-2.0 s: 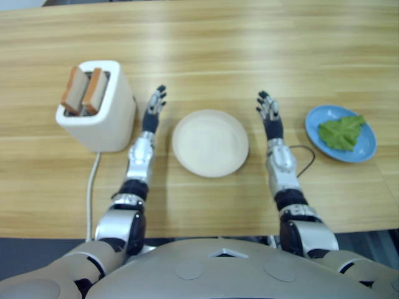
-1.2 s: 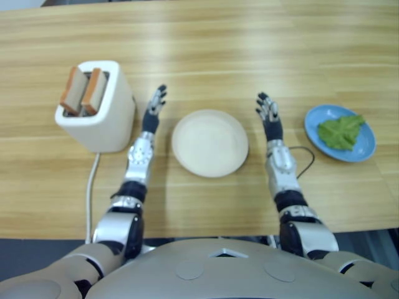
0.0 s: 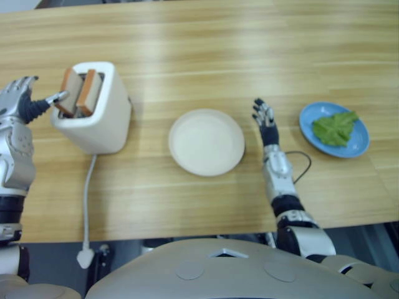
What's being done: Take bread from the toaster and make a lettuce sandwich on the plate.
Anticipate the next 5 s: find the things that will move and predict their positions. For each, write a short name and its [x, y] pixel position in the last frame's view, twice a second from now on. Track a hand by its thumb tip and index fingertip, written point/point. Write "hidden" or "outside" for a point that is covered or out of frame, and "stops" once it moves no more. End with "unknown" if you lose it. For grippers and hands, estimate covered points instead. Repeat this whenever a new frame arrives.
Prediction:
bread slice: [70, 94] [73, 93] [76, 93] [71, 89] [70, 47] [171, 62] [219, 133] [208, 135] [206, 136] stops
left robot hand: [67, 93]/[37, 77] [75, 96]/[46, 78] [82, 98]/[55, 78] [73, 98]/[57, 85] [64, 52]/[46, 32] [157, 70]/[141, 52] [211, 129]/[204, 114] [202, 129]/[195, 109] [192, 121]/[183, 94] [181, 111]/[171, 76] [177, 108]/[166, 71]
right robot hand: [269, 110]/[258, 99] [270, 112]/[258, 100] [270, 113]/[259, 102] [269, 113]/[257, 102] [267, 115]/[256, 103] [278, 111]/[268, 100] [314, 106]/[305, 93] [311, 107]/[301, 93] [321, 103]/[324, 84] [333, 97]/[353, 73] [332, 108]/[357, 83]

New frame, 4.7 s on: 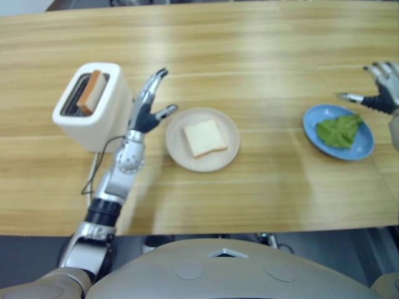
green lettuce leaf: [340, 132] [342, 132] [344, 132] [344, 132] [345, 133] [347, 137] [346, 128] [307, 104] [238, 85] [195, 117] [203, 124]
left robot hand: [177, 107]/[166, 69] [177, 109]/[166, 72] [176, 111]/[166, 75] [177, 112]/[167, 76] [178, 113]/[167, 77] [177, 115]/[166, 80] [177, 115]/[166, 80] [173, 112]/[162, 78] [168, 106]/[155, 73] [164, 102]/[152, 70] [165, 102]/[153, 71]
right robot hand: [339, 95]/[365, 68] [327, 116]/[352, 93] [315, 137]/[340, 118] [323, 132]/[346, 116] [337, 130]/[357, 115] [355, 136]/[358, 126] [353, 131]/[358, 119] [314, 112]/[317, 96] [248, 96]/[247, 78] [203, 123]/[202, 110] [211, 129]/[209, 116]

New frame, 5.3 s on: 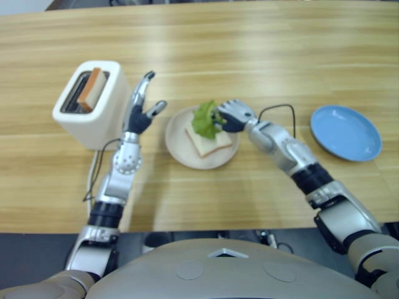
bread slice: [92, 93] [92, 93] [92, 93] [92, 93] [92, 93] [93, 93] [93, 92] [99, 85] [125, 49] [161, 54] [210, 119]
green lettuce leaf: [208, 120] [209, 126] [211, 131] stops
left robot hand: [166, 103]/[153, 72] [166, 104]/[154, 74] [167, 105]/[155, 76] [162, 101]/[144, 60] [156, 95]/[130, 39] [141, 94]/[114, 44] [119, 97]/[97, 66] [104, 90]/[85, 75] [115, 46]/[98, 30] [144, 46]/[130, 32] [199, 110]/[191, 105]
right robot hand: [216, 125]/[214, 111] [217, 132]/[215, 118] [217, 138]/[216, 125] [231, 129]/[232, 105] [248, 115]/[252, 78] [254, 112]/[260, 72] [253, 116]/[260, 80] [254, 117]/[262, 84] [266, 108]/[278, 76] [278, 100]/[295, 68] [291, 92]/[312, 60]

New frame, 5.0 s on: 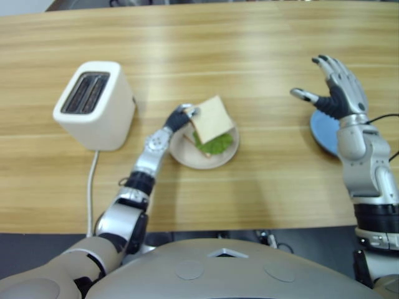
bread slice: [206, 135] [206, 135] [206, 135] [205, 135] [199, 134] [193, 134] [192, 133] [195, 132] [197, 129] [199, 126] [207, 101]
bread slice: [210, 119] [210, 122] [210, 125] [209, 128] [203, 128] [196, 128] [196, 127] [198, 126] [201, 123] [203, 121] [210, 96]
green lettuce leaf: [211, 135] [211, 135] [211, 135] [210, 135] [204, 134] [198, 133] [198, 132] [201, 132] [203, 130] [204, 128] [211, 102]
beige plate: [202, 137] [202, 137] [203, 137] [202, 137] [195, 136] [188, 134] [187, 134] [189, 133] [191, 130] [193, 126] [202, 98]
left robot hand: [199, 110]/[191, 105] [199, 114]/[191, 109] [200, 117]/[191, 112] [197, 117]/[187, 111] [180, 103]/[169, 87] [163, 89]/[151, 64] [153, 98]/[143, 75] [146, 122]/[141, 108] [155, 140]/[152, 129] [168, 156]/[166, 147] [180, 126]/[177, 118]
right robot hand: [291, 92]/[312, 60] [260, 117]/[273, 86] [230, 142]/[234, 111] [205, 163]/[202, 133] [201, 167]/[198, 136] [198, 170]/[194, 138] [210, 158]/[207, 132] [232, 136]/[232, 119] [224, 150]/[222, 137] [208, 173]/[203, 163] [221, 131]/[219, 123]

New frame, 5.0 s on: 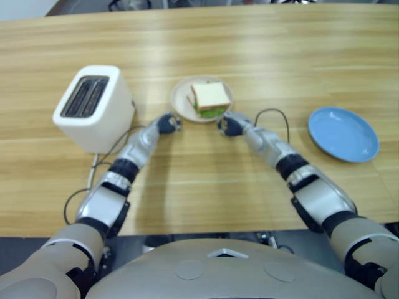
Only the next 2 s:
blue plate: [343, 135] [351, 139] stops
left robot hand: [180, 126]/[177, 118] [148, 85]/[158, 72] [142, 94]/[154, 82] [139, 98]/[152, 87] [142, 101]/[152, 91]
right robot hand: [221, 131]/[219, 123] [235, 108]/[239, 90] [264, 104]/[256, 91] [274, 104]/[262, 93] [263, 106]/[255, 96]

